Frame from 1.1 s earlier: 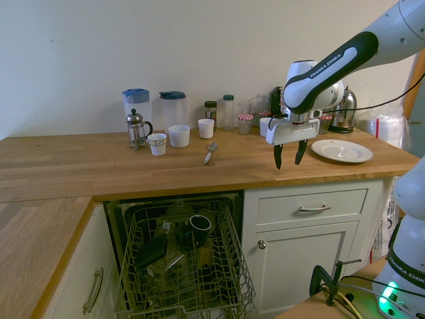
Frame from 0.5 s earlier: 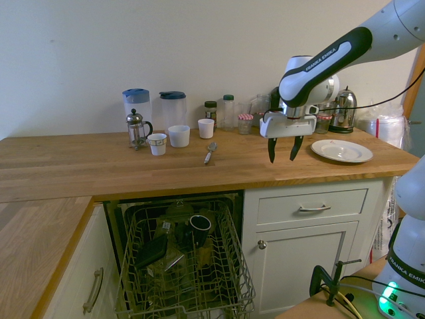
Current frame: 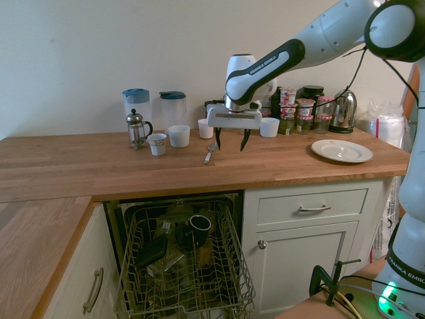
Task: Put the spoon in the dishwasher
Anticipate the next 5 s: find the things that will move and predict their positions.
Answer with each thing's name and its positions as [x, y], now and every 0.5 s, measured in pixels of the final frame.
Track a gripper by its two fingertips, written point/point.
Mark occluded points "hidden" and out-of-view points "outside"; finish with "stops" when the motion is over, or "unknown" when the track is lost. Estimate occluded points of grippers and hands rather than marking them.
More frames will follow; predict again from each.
metal spoon with white handle: [210, 152] [210, 152] [210, 152] [210, 152] [210, 152] [210, 152] [210, 151] [209, 144] [212, 146] [216, 164] [213, 196]
robot gripper: [220, 150]/[241, 151] [213, 150]/[233, 152] [206, 151]/[225, 153] [201, 152]/[218, 154] [203, 153]/[217, 155] [207, 153]/[214, 154] [209, 151]/[212, 152] [209, 142]/[212, 142] [212, 146]/[215, 146] [215, 164]/[218, 164] [212, 194]/[215, 194]

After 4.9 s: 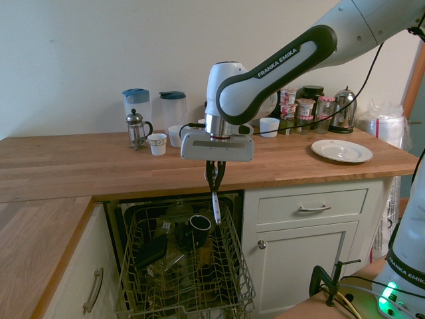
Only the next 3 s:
metal spoon with white handle: [214, 193] [213, 216] [217, 242] [219, 265] [215, 275] stops
robot gripper: [212, 191]/[216, 191] [211, 214]/[215, 214] [216, 239]/[220, 239] [217, 262]/[221, 262] [213, 272]/[217, 272] stops

